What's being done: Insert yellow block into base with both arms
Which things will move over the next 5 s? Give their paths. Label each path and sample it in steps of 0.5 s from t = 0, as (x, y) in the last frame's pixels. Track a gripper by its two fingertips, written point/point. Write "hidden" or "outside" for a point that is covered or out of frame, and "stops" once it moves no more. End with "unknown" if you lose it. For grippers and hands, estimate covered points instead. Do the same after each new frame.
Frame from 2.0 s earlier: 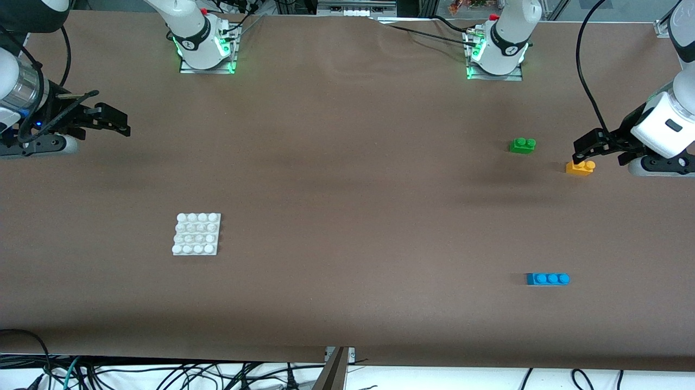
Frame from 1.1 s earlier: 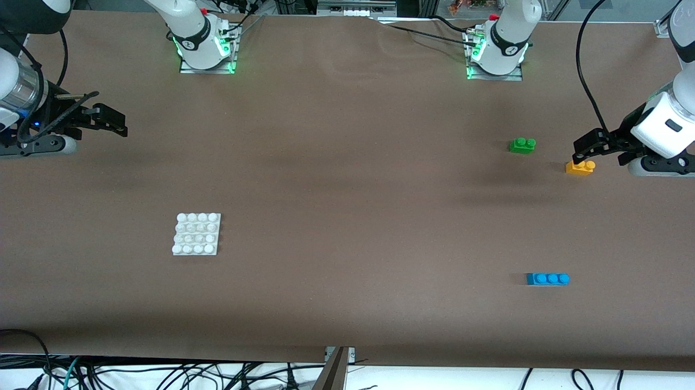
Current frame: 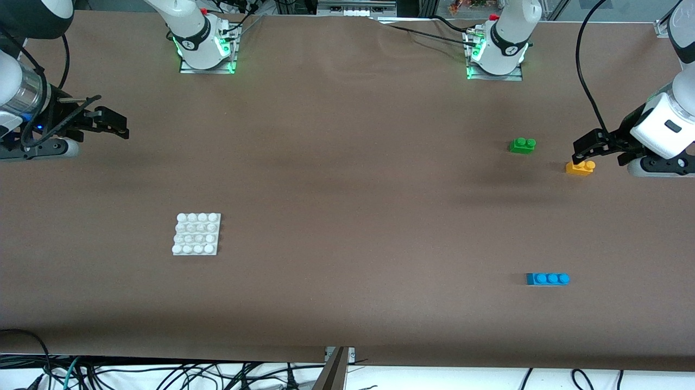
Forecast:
robot's right gripper: (84, 137)/(125, 135) (87, 141)/(128, 139) (91, 146)/(131, 144) (91, 149)/(131, 146) (120, 202)/(155, 201) (148, 226)/(178, 225) (158, 231)/(186, 231) (162, 233)/(190, 234) (165, 235)/(192, 235) (174, 236)/(193, 236) (180, 239)/(198, 239)

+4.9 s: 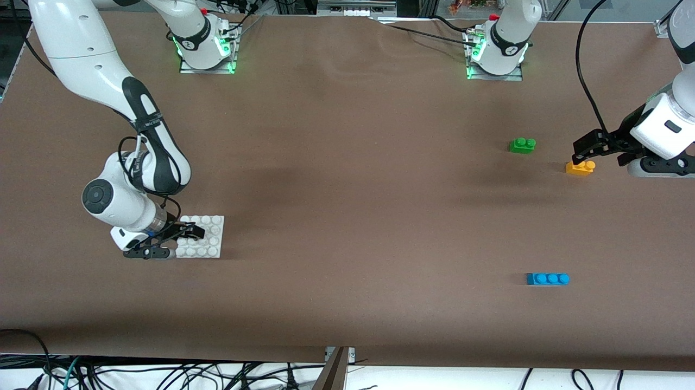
white studded base plate: (200, 237) (221, 240) (245, 241) (277, 233) (312, 224) (335, 215) (358, 208) (377, 202) (384, 200) stops
robot's right gripper: (178, 238)/(197, 238) (197, 242)/(216, 242) (225, 241)/(243, 242) (257, 236)/(275, 236) (293, 228)/(311, 227) (312, 222)/(330, 221) (339, 212)/(357, 211) (359, 205)/(378, 205) (363, 205)/(382, 205) (350, 214)/(378, 214) (304, 213)/(336, 217)

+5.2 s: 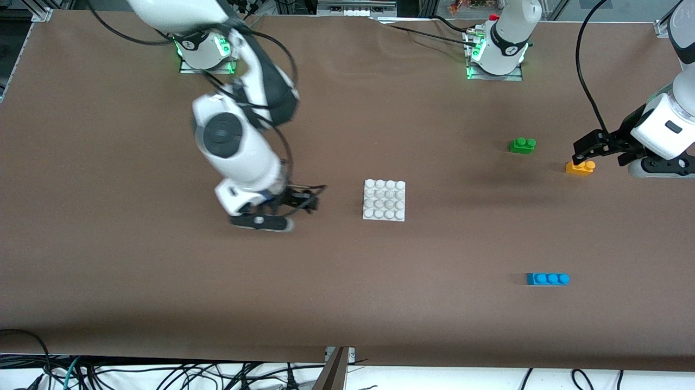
yellow block: (580, 167) (580, 167) (580, 167) (580, 167) (580, 167) (580, 167) (580, 167) (581, 168) (582, 174) (574, 177) (510, 185)
robot's left gripper: (575, 161)/(617, 161) (578, 163)/(619, 163) (606, 168)/(646, 168) (630, 171)/(668, 176) (605, 173)/(638, 177) (579, 166)/(608, 172) (569, 167)/(597, 173) (570, 167)/(588, 171) (570, 172)/(590, 177) (561, 174)/(584, 179) (504, 180)/(528, 182)
robot's right gripper: (274, 206)/(308, 210) (134, 162)/(172, 165) (90, 126)/(130, 128) (92, 129)/(134, 130) (87, 129)/(129, 130) (75, 127)/(119, 129) (71, 128)/(115, 128) stops

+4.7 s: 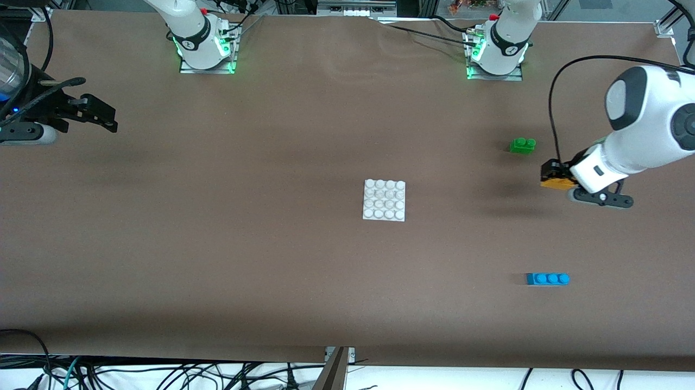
yellow block: (558, 181) (480, 187) (413, 198) hidden hidden hidden hidden hidden (386, 193) stops
robot's left gripper: (545, 177)/(568, 181) (471, 183)/(493, 184) (404, 198)/(424, 196) (381, 191)/(401, 191) (379, 193)/(399, 193) (374, 191)/(394, 191) (374, 191)/(394, 191) (371, 191)/(395, 191) (372, 193)/(402, 191) (414, 178)/(450, 174) (512, 173)/(555, 170)

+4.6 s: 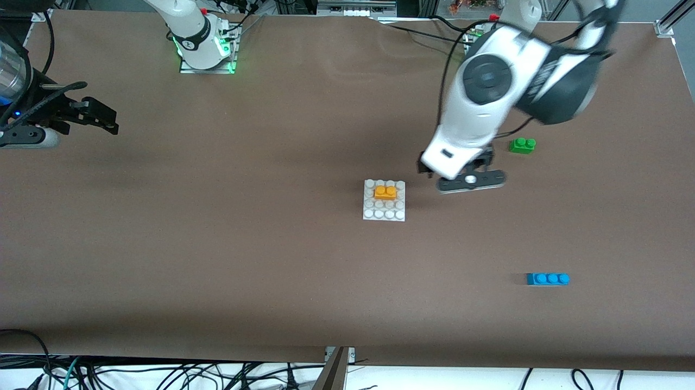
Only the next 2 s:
robot's left gripper: (431, 174)/(469, 169) (532, 173)/(576, 172) (559, 165)/(600, 164) (561, 159)/(602, 160) (562, 157)/(603, 157)

